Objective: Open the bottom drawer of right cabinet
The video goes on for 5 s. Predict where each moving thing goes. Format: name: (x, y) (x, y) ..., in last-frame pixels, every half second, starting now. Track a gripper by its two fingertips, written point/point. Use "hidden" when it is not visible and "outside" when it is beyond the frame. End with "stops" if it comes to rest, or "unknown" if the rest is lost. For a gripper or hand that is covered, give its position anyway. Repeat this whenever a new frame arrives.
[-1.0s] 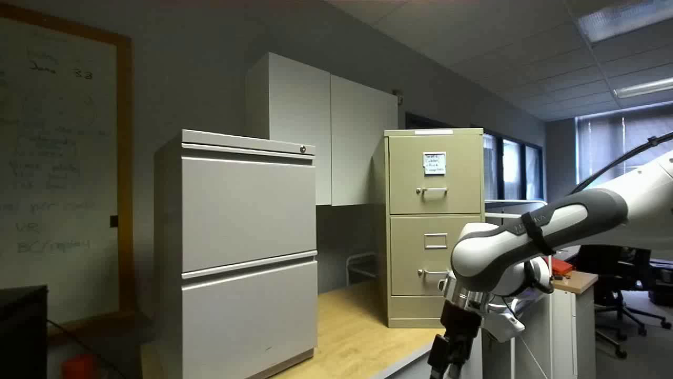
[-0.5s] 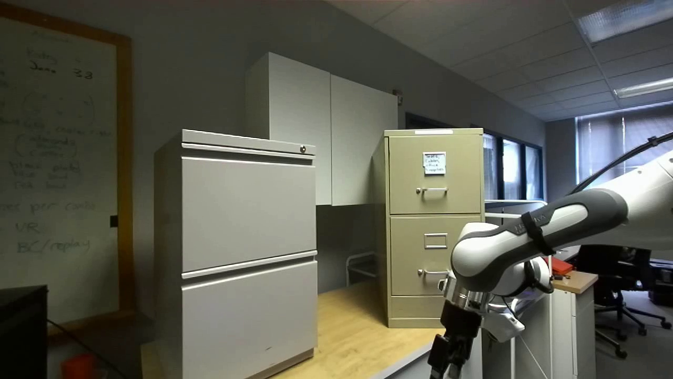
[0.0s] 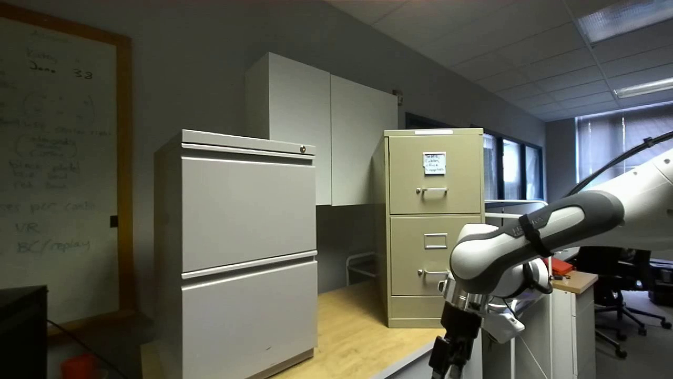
gripper: outside (446, 351)/(430, 363) (442, 308)/(429, 322) (440, 282)/(431, 299) (441, 268)/(435, 286) (438, 261)/(433, 279) (435, 269)/(430, 287) (437, 276)/(433, 295) (437, 276)/(434, 287) (437, 276)/(436, 280) (437, 276)/(436, 280)

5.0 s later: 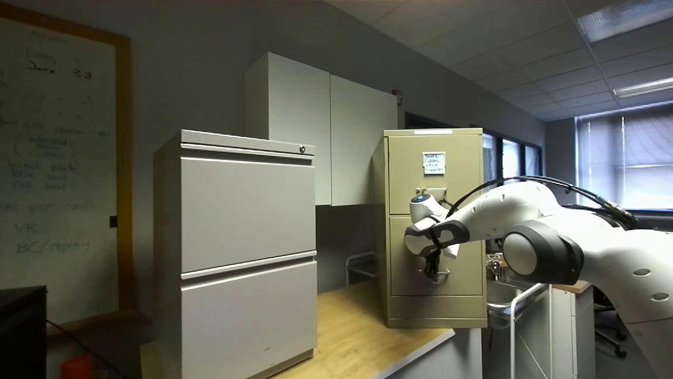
beige metal file drawer: (434, 255) (434, 255) (434, 255) (434, 255) (434, 255) (434, 255) (435, 256) (440, 260) (448, 266) (452, 270) (453, 271)
gripper: (437, 276)/(436, 280) (437, 276)/(436, 280) (434, 276)/(434, 281) (430, 277)/(430, 282) (430, 277)/(431, 283) (432, 276)/(434, 281) (437, 275)/(439, 281) (444, 278)/(446, 283) (456, 284)/(459, 291) (463, 289)/(466, 296) (475, 307)/(477, 314)

